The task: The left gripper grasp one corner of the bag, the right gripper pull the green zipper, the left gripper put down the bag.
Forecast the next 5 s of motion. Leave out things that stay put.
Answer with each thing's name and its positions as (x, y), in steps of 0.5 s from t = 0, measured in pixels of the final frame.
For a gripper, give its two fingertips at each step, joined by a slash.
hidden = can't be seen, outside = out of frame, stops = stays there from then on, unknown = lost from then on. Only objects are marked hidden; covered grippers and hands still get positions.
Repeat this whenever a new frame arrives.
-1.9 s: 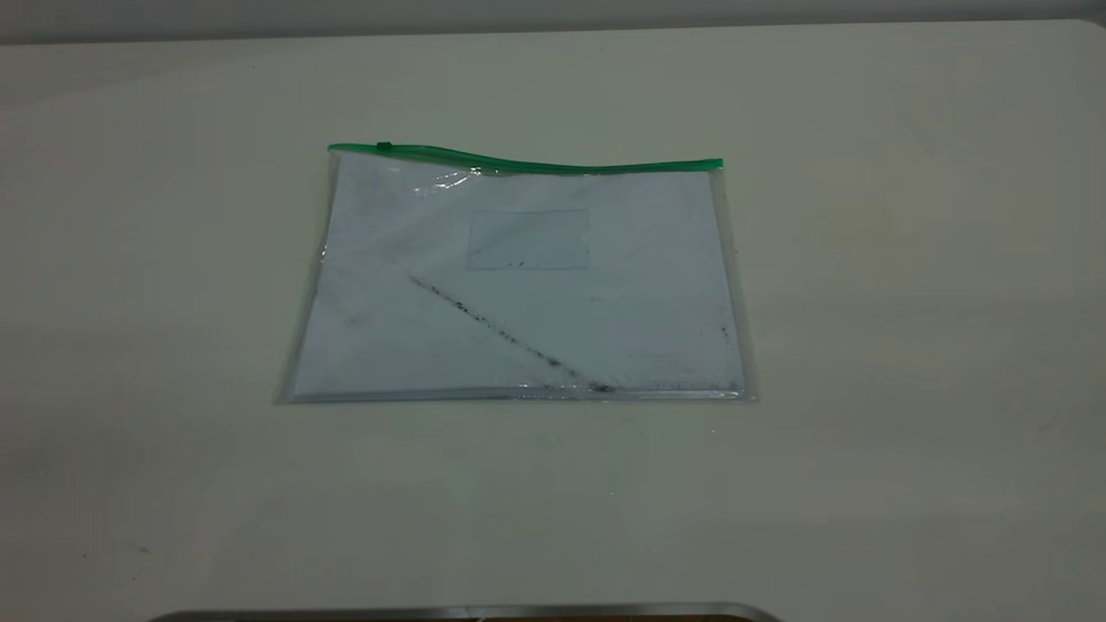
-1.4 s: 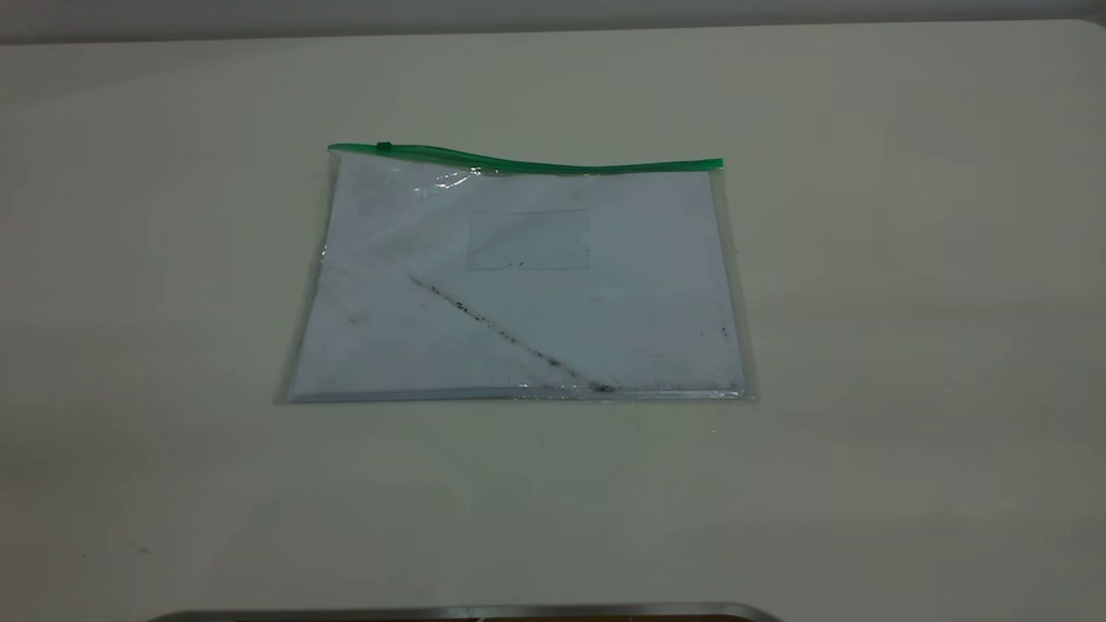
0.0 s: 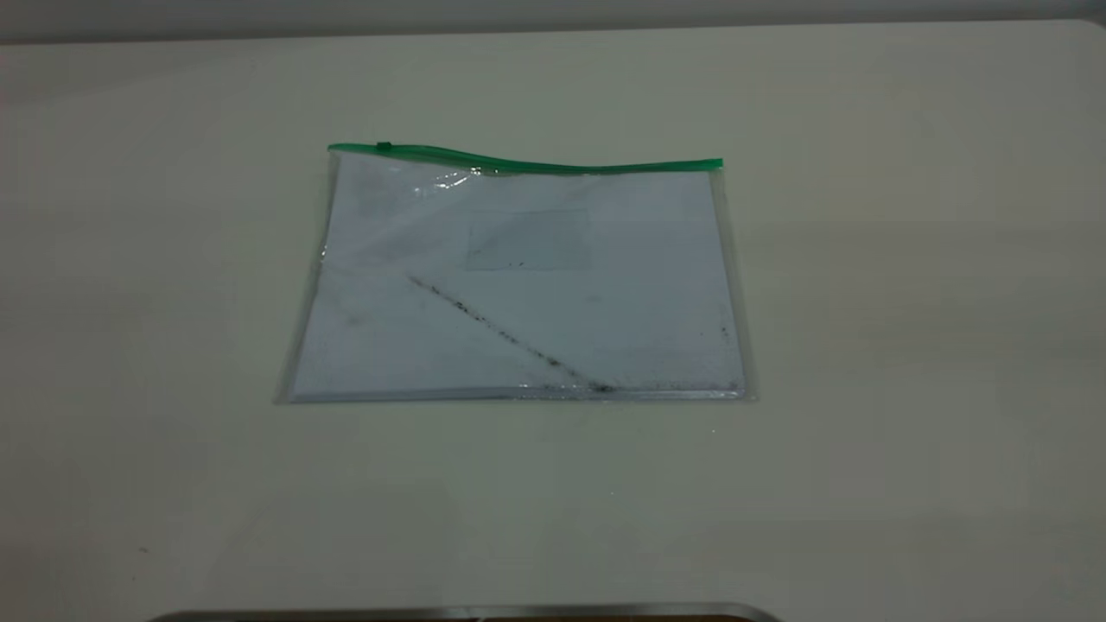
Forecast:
clear plastic bag with green zipper: (522, 280) (522, 280) (522, 280) (522, 280) (522, 280) (522, 280) (518, 278) (507, 274) (497, 270) (525, 247) (584, 273)
robot's left gripper: outside outside (11, 16)/(84, 10) (207, 100)/(254, 94) (265, 150)/(301, 142) (311, 189)/(341, 179) (353, 203)/(380, 192) (381, 201)/(389, 197) (401, 155)/(402, 156) (466, 69)/(465, 73) (567, 107)/(565, 111)
robot's right gripper: outside outside outside outside outside outside outside outside outside (960, 54)/(1026, 25) (755, 91)/(801, 57)

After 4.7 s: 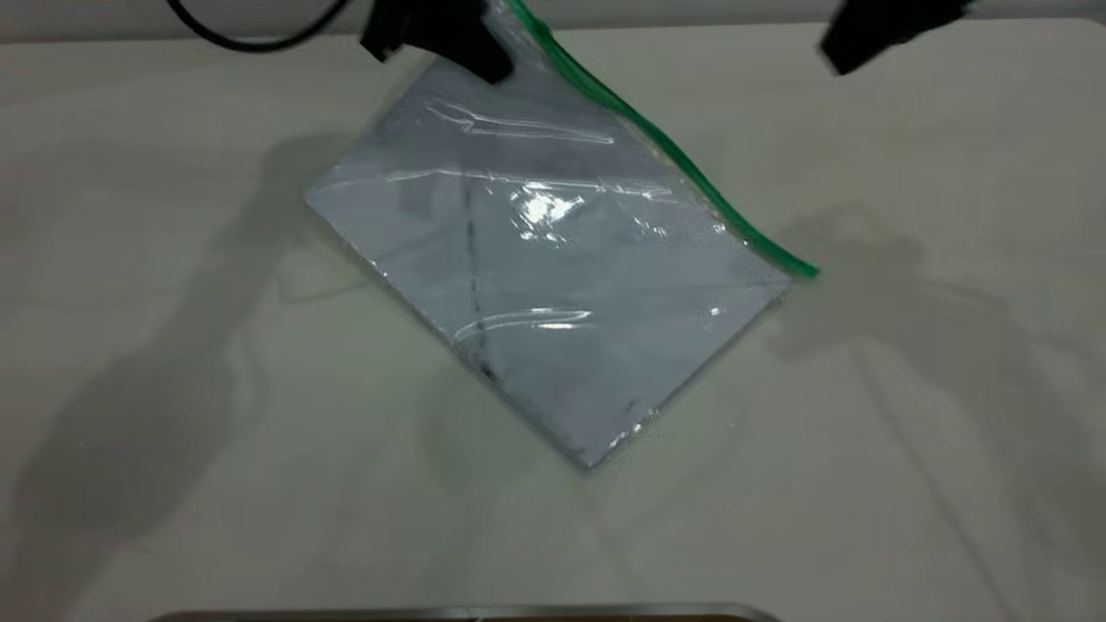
clear plastic bag with green zipper: (550, 232) (609, 303) (630, 311) (650, 319) (666, 325) (669, 324) (668, 317) (653, 302) (626, 290) (599, 279) (595, 302)
robot's left gripper: (510, 69)/(508, 73) (593, 130)/(591, 135) (657, 139)/(655, 143) (663, 133)/(660, 138) (667, 130)/(665, 135) (673, 127)/(670, 132) (668, 124)/(665, 129) (658, 106)/(656, 111) (613, 74)/(612, 78) (534, 102)/(534, 105) (524, 117)/(524, 121)
robot's right gripper: (842, 64)/(898, 34) (722, 105)/(765, 71) (668, 90)/(711, 62) (653, 126)/(693, 102) (667, 117)/(681, 109) (672, 110)/(678, 107) (674, 108)/(677, 107) (704, 124)/(707, 123) (757, 171)/(759, 169) (831, 269)/(834, 267) (864, 286)/(868, 284)

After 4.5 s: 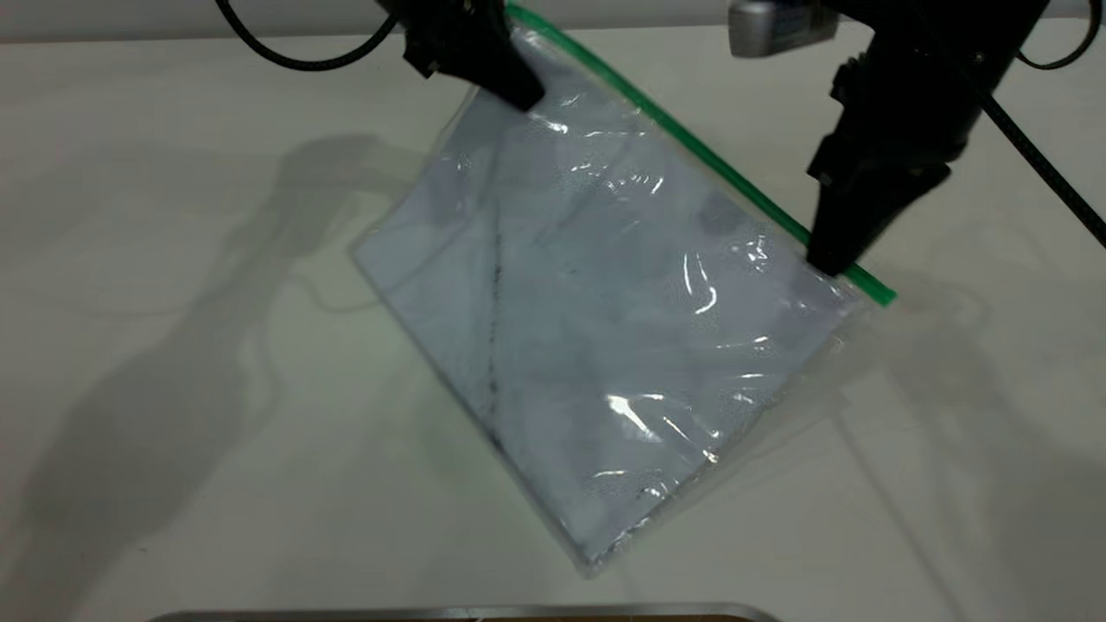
clear plastic bag with green zipper: (600, 278) (595, 301) (590, 324) (586, 342) stops
robot's left gripper: (537, 99)/(536, 102) (524, 117)/(523, 120) (532, 117)/(531, 147) outside outside outside outside outside outside outside outside
robot's right gripper: (828, 265)/(830, 264) (865, 287)/(868, 285) (853, 281)/(891, 257) (828, 46)/(883, 13) outside outside outside outside outside stops

